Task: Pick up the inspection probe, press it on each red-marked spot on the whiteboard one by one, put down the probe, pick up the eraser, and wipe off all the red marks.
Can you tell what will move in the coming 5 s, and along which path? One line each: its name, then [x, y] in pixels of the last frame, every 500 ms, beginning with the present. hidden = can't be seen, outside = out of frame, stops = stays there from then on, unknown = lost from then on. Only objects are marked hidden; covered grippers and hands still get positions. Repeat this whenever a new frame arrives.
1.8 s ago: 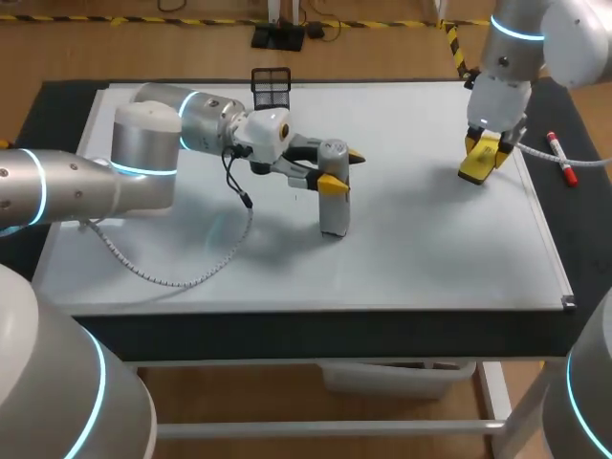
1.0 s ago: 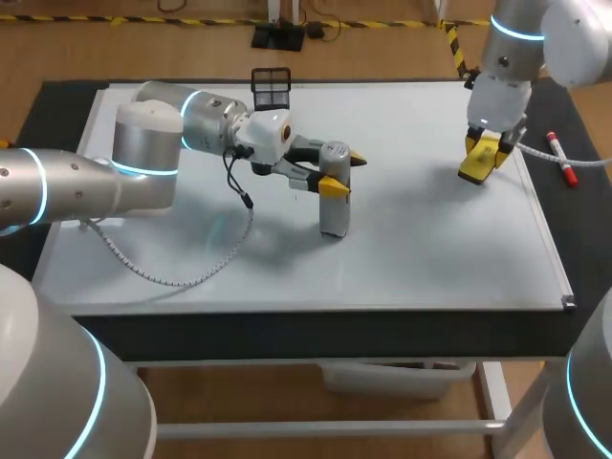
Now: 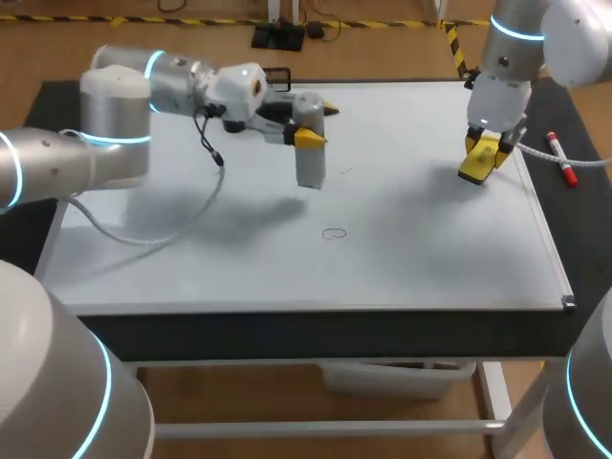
grey cylindrical inspection probe: [309, 141] [267, 119] [227, 115] [209, 110] stops
yellow whiteboard eraser: [483, 158] [483, 158] [483, 158] [483, 158] [466, 166] [439, 180] [406, 195] [371, 207] [336, 220] [326, 227] [330, 229]
robot's left gripper: [326, 121] [281, 96] [239, 91] [217, 85] stops
robot's right gripper: [488, 156] [488, 156] [488, 156] [488, 156] [483, 158] [445, 177] [413, 194] [371, 204] [340, 215] [327, 223] [331, 224]

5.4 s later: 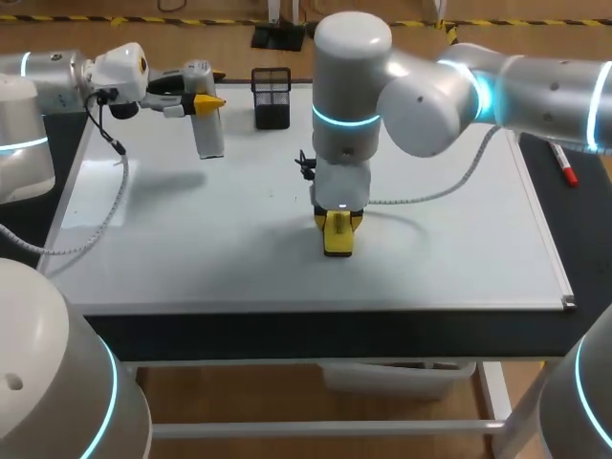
yellow whiteboard eraser: [338, 229] [348, 226] [358, 223] [330, 219] [319, 227] [335, 226] [351, 225] [358, 221] [363, 215] [366, 207] [370, 192]
robot's right gripper: [340, 225] [355, 221] [361, 218] [333, 212] [320, 222] [332, 221] [353, 220] [362, 219] [367, 201] [369, 197] [371, 192]

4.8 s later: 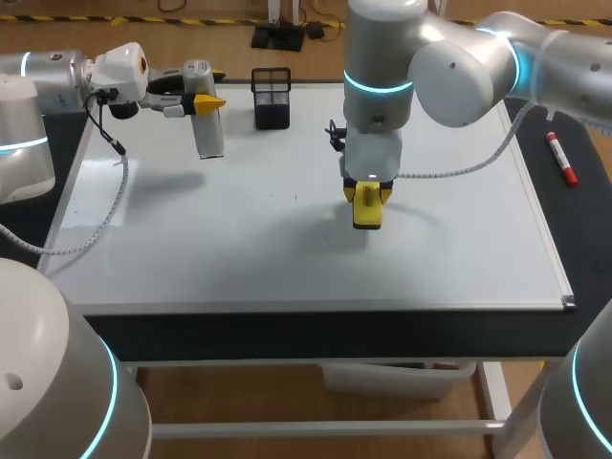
yellow whiteboard eraser: [367, 203] [374, 176] [372, 144] [361, 133] [350, 121] [344, 116] stops
robot's right gripper: [369, 197] [374, 172] [373, 140] [355, 121] [351, 113] [345, 112] [343, 111] [344, 112] [351, 106] [372, 91] [393, 76]

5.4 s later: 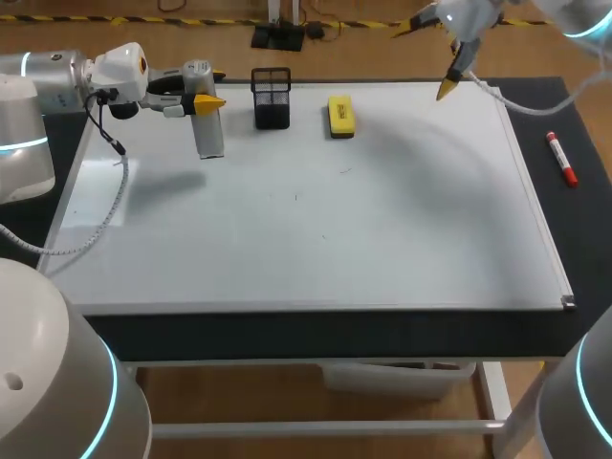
grey cylindrical inspection probe: [205, 109] [206, 107] [206, 106] [220, 85] [237, 60] [252, 35] [266, 30] [268, 34] [269, 38] [269, 47] [270, 58]
robot's left gripper: [216, 84] [216, 84] [216, 84] [229, 64] [251, 35] [268, 10] [281, 7] [283, 10] [284, 14] [283, 22] [283, 32]
robot's right gripper: [418, 67] [441, 57] stops

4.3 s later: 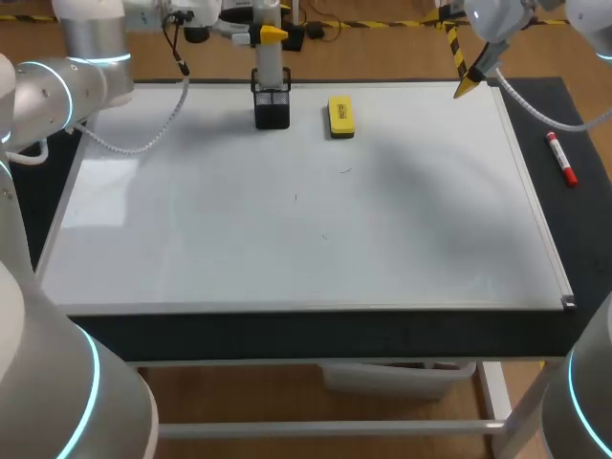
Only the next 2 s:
grey cylindrical inspection probe: [269, 43] [269, 54] [270, 65] [270, 72] [270, 74]
robot's left gripper: [282, 18] [283, 27] [282, 39] [282, 46] [282, 49]

